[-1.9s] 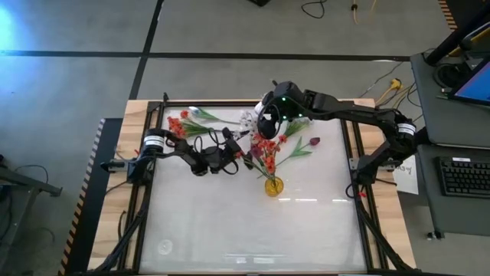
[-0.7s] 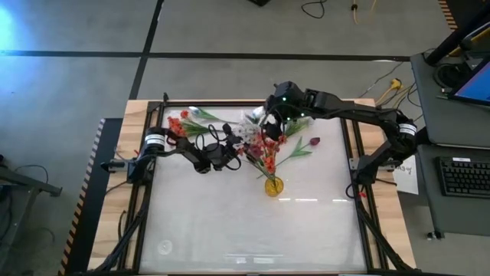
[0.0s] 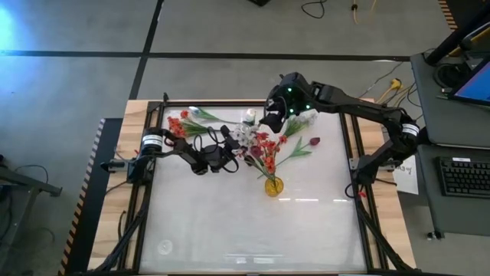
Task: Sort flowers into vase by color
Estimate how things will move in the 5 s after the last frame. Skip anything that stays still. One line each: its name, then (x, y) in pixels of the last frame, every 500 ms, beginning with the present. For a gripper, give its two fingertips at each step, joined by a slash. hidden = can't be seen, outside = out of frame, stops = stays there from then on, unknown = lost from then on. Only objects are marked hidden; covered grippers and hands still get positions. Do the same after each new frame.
white blossom bunch: (247, 139) (247, 137) (249, 134) (254, 130) stops
robot's left gripper: (255, 132)/(255, 132) (255, 130)/(256, 132) (253, 126)/(258, 132) (250, 124)/(258, 132) (243, 130)/(250, 139) (231, 146)/(237, 155) (225, 160)/(231, 168) (199, 159)/(201, 167) (202, 137)/(201, 143) (204, 129)/(203, 138) (205, 126)/(205, 134)
robot's right gripper: (260, 122)/(266, 111) (261, 111)/(269, 104) (262, 109)/(270, 101) (265, 107)/(272, 100) (273, 106)/(281, 99) (297, 119)/(309, 110) (302, 131)/(314, 123) stops

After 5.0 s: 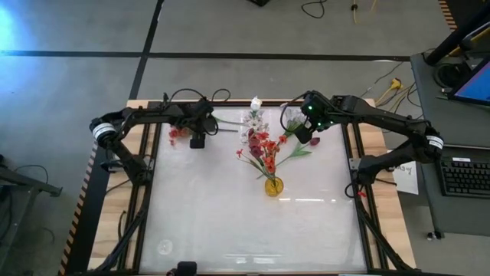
red flower bunch: (188, 128) (189, 129) (189, 127) (191, 123) (194, 119) (205, 132) (215, 158) (224, 176) (235, 189) (238, 192) (241, 195)
robot's left gripper: (205, 126)/(205, 134) (207, 127)/(207, 134) (207, 129)/(207, 130) (208, 113)/(208, 113) (202, 98)/(202, 98) (199, 129)/(199, 129) (213, 157)/(213, 157) (220, 186)/(220, 186) (240, 202)/(240, 202) (245, 208)/(245, 208) (242, 203)/(242, 210)
robot's right gripper: (299, 132)/(310, 124) (299, 132)/(310, 123) (298, 132)/(309, 123) (298, 132)/(309, 123) (294, 125)/(304, 116) (292, 121)/(298, 106) (283, 154)/(282, 132) (263, 188)/(260, 164) (242, 209)/(237, 184) (237, 207)/(235, 194) (236, 203)/(236, 202)

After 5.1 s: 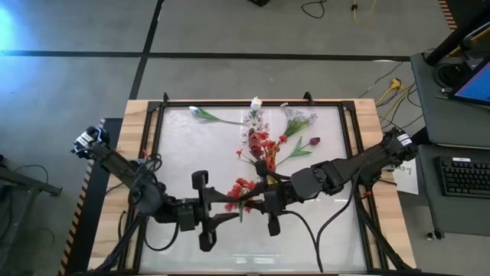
red flower bunch: (242, 195) (253, 197) (265, 179) (266, 170) (261, 171) (258, 170) (257, 165) (259, 162) (251, 165) (244, 174) (247, 180)
robot's left gripper: (239, 202)/(240, 213) (216, 222)/(214, 241) (234, 223)/(229, 240) (245, 204)/(242, 219) (256, 205)/(253, 221) (262, 211)/(259, 226) (260, 215)/(260, 216) (255, 211)/(255, 211) (253, 192)/(253, 192) (242, 182)/(242, 182) (250, 190)/(250, 190)
robot's right gripper: (237, 204)/(236, 202) (248, 218)/(248, 217) (261, 178)/(260, 178) (260, 182)/(260, 182) (252, 184)/(251, 184) (251, 183)/(250, 184) (251, 182)/(248, 185) (253, 178)/(248, 181) (252, 184)/(248, 188) (254, 188)/(252, 186) (251, 191)/(252, 177)

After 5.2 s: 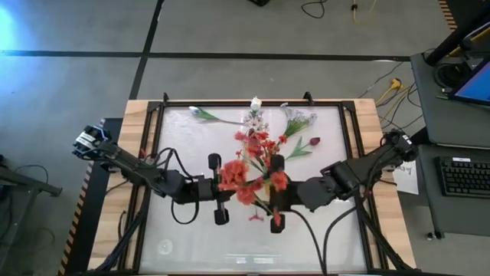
red flower bunch: (250, 179) (247, 182) (250, 182) (277, 195) (302, 168) (316, 163) (307, 164) (301, 166) (299, 167) stops
robot's left gripper: (250, 184)/(250, 184) (250, 183)/(250, 183) (250, 181)/(250, 184) (250, 185)/(251, 200) (249, 202)/(247, 216) (251, 203)/(249, 217) (250, 195)/(250, 209) (250, 194)/(250, 208) stops
robot's right gripper: (247, 198)/(247, 183) (241, 191)/(241, 184) (241, 187)/(241, 186) (265, 198)/(265, 197) (287, 179)/(287, 178) (293, 172)/(293, 172) (287, 173)/(287, 172) (283, 176)/(283, 175) (282, 178)/(283, 172) (281, 187)/(283, 175) (282, 191)/(284, 178)

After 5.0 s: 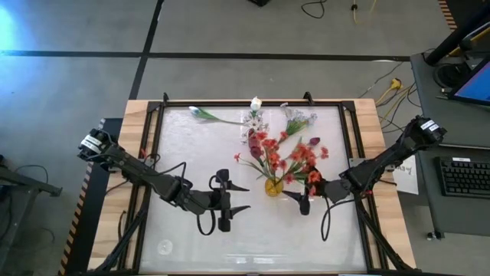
white tulip with green leaves: (209, 117) (209, 117) (209, 117) (209, 117) (209, 117) (209, 117) (209, 117) (209, 117) (209, 117) (206, 112) (199, 105)
robot's left gripper: (250, 191)/(250, 205) (252, 193)/(253, 207) (252, 192)/(253, 206) (249, 187)/(250, 201) (225, 157)/(230, 171) (224, 148)/(227, 159) (212, 128)/(213, 135) (217, 118)/(216, 126) (220, 115)/(220, 120) (217, 118)/(217, 118) (214, 103)/(214, 103)
robot's right gripper: (282, 191)/(284, 178) (282, 195)/(284, 181) (289, 203)/(289, 190) (303, 211)/(304, 202) (312, 210)/(311, 203) (316, 205)/(319, 199) (313, 205)/(315, 199) (298, 191)/(299, 184) (294, 187)/(294, 178) (294, 186)/(293, 176) (299, 179)/(300, 168)

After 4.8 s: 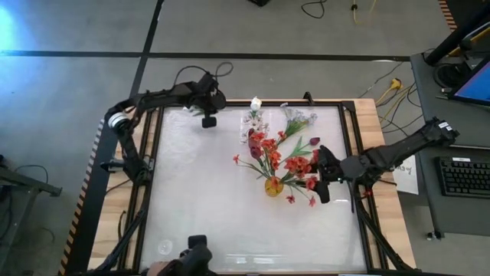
white tulip with green leaves: (204, 110) (193, 97) (195, 106) (195, 125) (212, 138) (231, 147) (238, 145) (247, 129) (256, 114) (266, 94) (279, 67)
robot's left gripper: (217, 111)/(217, 111) (207, 89)/(207, 89) (204, 97)/(204, 97) (203, 117)/(203, 117) (225, 128)/(225, 128) (243, 136)/(243, 136) (243, 142)/(243, 142) (243, 140)/(242, 141) (234, 127)/(232, 136) (228, 130)/(226, 140) (226, 133)/(225, 142)
robot's right gripper: (296, 183)/(296, 172) (305, 175)/(307, 163) (314, 168)/(317, 156) (317, 140)/(321, 128) (290, 128)/(291, 117) (255, 144)/(251, 139) (249, 131)/(244, 126) (247, 128)/(247, 128) (255, 122)/(255, 122) (285, 81)/(285, 81) (282, 73)/(282, 73)

